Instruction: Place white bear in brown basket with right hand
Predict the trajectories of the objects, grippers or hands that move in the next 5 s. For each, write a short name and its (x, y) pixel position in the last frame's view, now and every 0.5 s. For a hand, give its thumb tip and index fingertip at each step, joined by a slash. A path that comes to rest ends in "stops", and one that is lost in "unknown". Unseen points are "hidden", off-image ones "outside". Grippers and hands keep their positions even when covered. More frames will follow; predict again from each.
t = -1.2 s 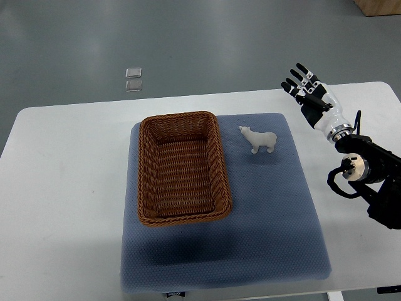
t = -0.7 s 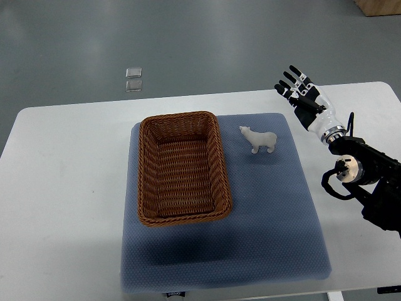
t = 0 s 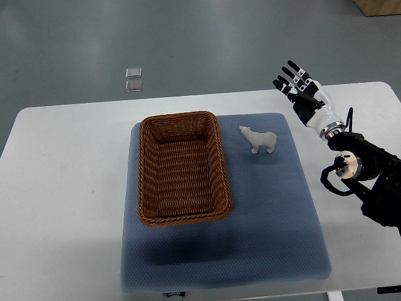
white toy bear: (259, 139) (259, 139) (259, 139) (259, 139) (259, 139) (259, 140) (252, 135) (234, 123) (216, 110) (187, 132) (178, 136)
five-fingered robot hand: (289, 96)/(274, 82) (287, 92)/(271, 78) (257, 108)/(261, 89) (263, 148)/(249, 109) (269, 155)/(253, 122) (269, 154)/(255, 130) (261, 148)/(249, 127) (244, 134)/(234, 114) (227, 121)/(219, 102) (200, 136)/(185, 114) (201, 133)/(185, 99)

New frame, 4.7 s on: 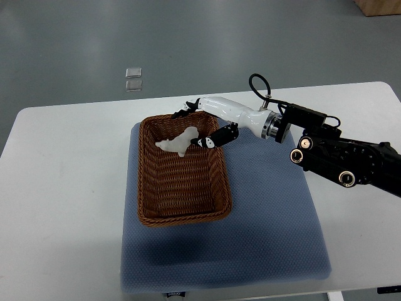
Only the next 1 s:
white toy bear: (178, 142) (177, 132) (177, 132)
five-fingered robot hand: (192, 141)/(173, 117) (207, 127)/(193, 87) (258, 95)/(264, 82)

